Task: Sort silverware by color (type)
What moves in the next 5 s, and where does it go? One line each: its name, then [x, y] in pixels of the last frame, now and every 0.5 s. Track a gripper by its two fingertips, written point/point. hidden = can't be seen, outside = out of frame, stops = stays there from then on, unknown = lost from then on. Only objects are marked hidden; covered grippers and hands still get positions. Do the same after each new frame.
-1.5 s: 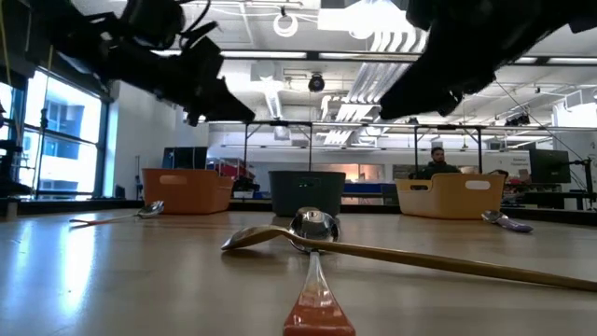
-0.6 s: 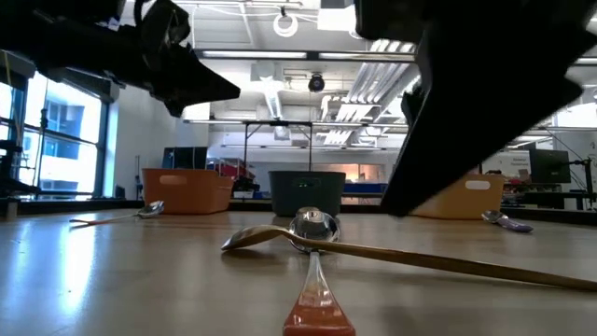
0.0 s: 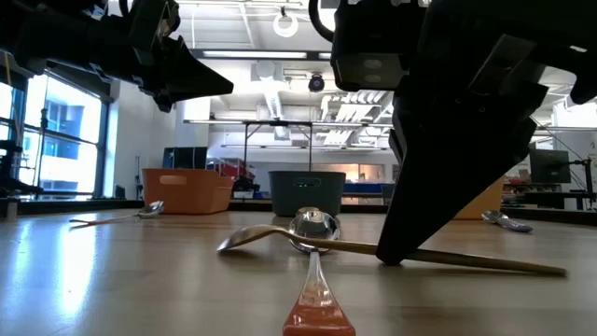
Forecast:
gold spoon: [390, 251] [350, 153] [310, 55] [306, 10] [304, 3] [304, 3] [267, 14] [222, 83] hidden hidden hidden
robot's left gripper: [233, 88]/[233, 88] [236, 78]/[236, 78] [249, 62]/[249, 62] [261, 7]/outside outside outside outside [230, 82]/[230, 82] [215, 163]/[215, 163] [212, 186]/[212, 186] [206, 188]/[209, 188]
robot's right gripper: [397, 273]/[397, 272] [345, 140]/[345, 141] [320, 66]/[320, 66] outside outside outside [299, 22]/[304, 31] [303, 38]/[303, 39] [303, 47]/[303, 47] stops

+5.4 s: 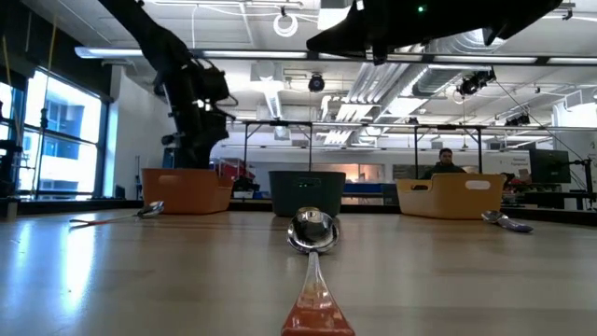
grey-handled utensil: hidden hidden hidden hidden hidden hidden [528, 132] [450, 134] hidden hidden hidden
robot's left gripper: [202, 173]/[207, 173] [224, 122]/[226, 121] [225, 97]/[226, 95] [224, 95]/[225, 93] [225, 95]/[225, 93] [225, 95]/[225, 93] [225, 93]/[226, 90] [225, 92]/[226, 90] [225, 93]/[226, 90] [225, 93]/[226, 91] [220, 95]/[220, 92]
robot's right gripper: [309, 46]/[309, 46] [403, 108]/[403, 108] outside outside outside outside [532, 125]/[532, 124] [436, 153]/[438, 153] [444, 190]/[445, 190] [441, 206]/[445, 206] [415, 137]/[417, 138]

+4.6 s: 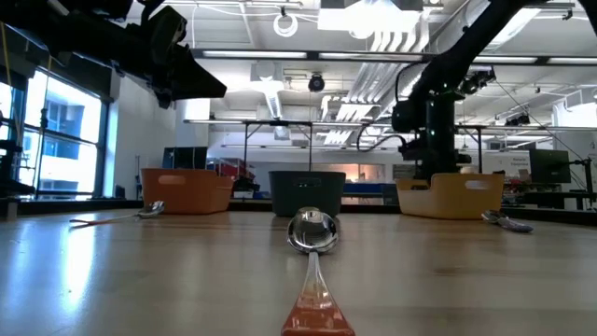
red-handled spoon: [121, 217] [121, 217] [121, 217] [121, 217] [121, 217] [121, 217] [150, 195] [223, 141] [296, 87] [309, 141] [300, 172]
robot's left gripper: [225, 93]/[226, 91] [219, 89]/[219, 87] [209, 82]/[210, 80] [151, 136]/[154, 135] [140, 183]/[151, 185] [131, 213]/[142, 214] [134, 221]/[136, 221] [228, 146]/[228, 146] [309, 78]/[309, 78] [320, 144]/[320, 144] [307, 172]/[307, 172]
robot's right gripper: [437, 199]/[443, 199] [415, 131]/[416, 131] [404, 90]/[404, 90] [404, 46]/[403, 46] [403, 49]/[403, 49] [403, 51]/[403, 51] [403, 51]/[403, 51] [403, 50]/[403, 51] [403, 52]/[403, 52] stops

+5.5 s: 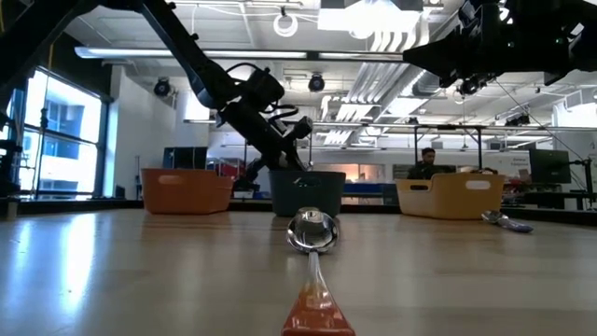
grey-handled spoon: [506, 221] [506, 221] [506, 221] [506, 221] [509, 221] [522, 223] [527, 224] [522, 225] [525, 225] [525, 224] hidden
robot's left gripper: [304, 176]/[305, 175] [299, 170]/[301, 169] [292, 116]/[293, 115] [253, 107]/[253, 107] [234, 116]/[235, 116] [235, 116]/[235, 116] [235, 116]/[235, 116] [235, 114]/[236, 114] stops
robot's right gripper: [403, 57]/[403, 57] [403, 58]/[403, 58] [413, 107]/[414, 108] [466, 155]/[475, 159] [500, 213]/[517, 215] [508, 231]/[523, 231] [484, 195]/[484, 195] [465, 166]/[470, 166] [495, 228]/[507, 228] [486, 220]/[487, 220] [427, 147]/[428, 147]

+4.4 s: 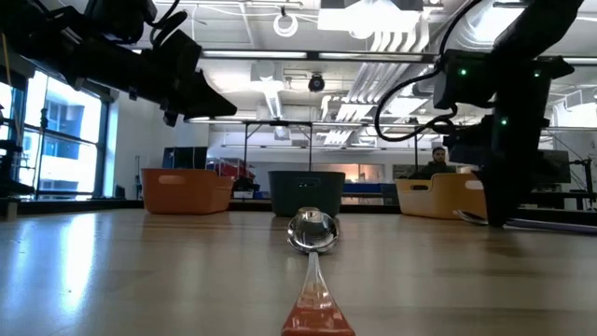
gold utensil: hidden hidden hidden hidden hidden hidden hidden hidden [274, 211] [246, 161] [206, 101]
robot's left gripper: [236, 111]/[237, 111] [237, 111]/[237, 111] [237, 111]/[237, 111] [237, 111]/[237, 111] [241, 108]/[241, 107] [280, 128]/[281, 127] [301, 199]/[316, 197] [296, 221]/[309, 222] [285, 229]/[285, 229] [263, 160]/[263, 160] [233, 91]/[233, 91]
robot's right gripper: [495, 226]/[496, 226] [433, 161]/[433, 161] [433, 173]/[433, 173] [437, 207]/[438, 207] [415, 161]/[420, 162] [394, 112]/[394, 112] [396, 94]/[396, 94] stops

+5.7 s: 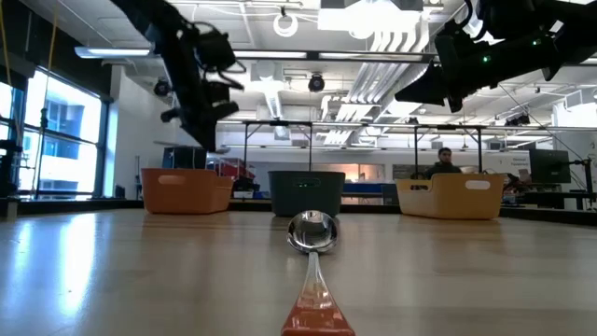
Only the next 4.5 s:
grey-handled knife: hidden hidden hidden hidden hidden hidden hidden hidden [80, 141] [245, 76]
robot's left gripper: [211, 151]/[211, 151] [207, 193]/[207, 193] [216, 167]/[222, 167] [216, 130]/[220, 128] [114, 107]/[119, 99] outside outside outside [96, 141]/[97, 139] [307, 61]/[308, 59]
robot's right gripper: [396, 99]/[396, 99] [396, 99]/[396, 99] [397, 105]/[397, 105] [398, 109]/[399, 109] [396, 102]/[396, 102] [393, 88]/[393, 89] [393, 88]/[393, 89] [394, 93]/[394, 94] [394, 94]/[394, 94] [390, 54]/[390, 58]

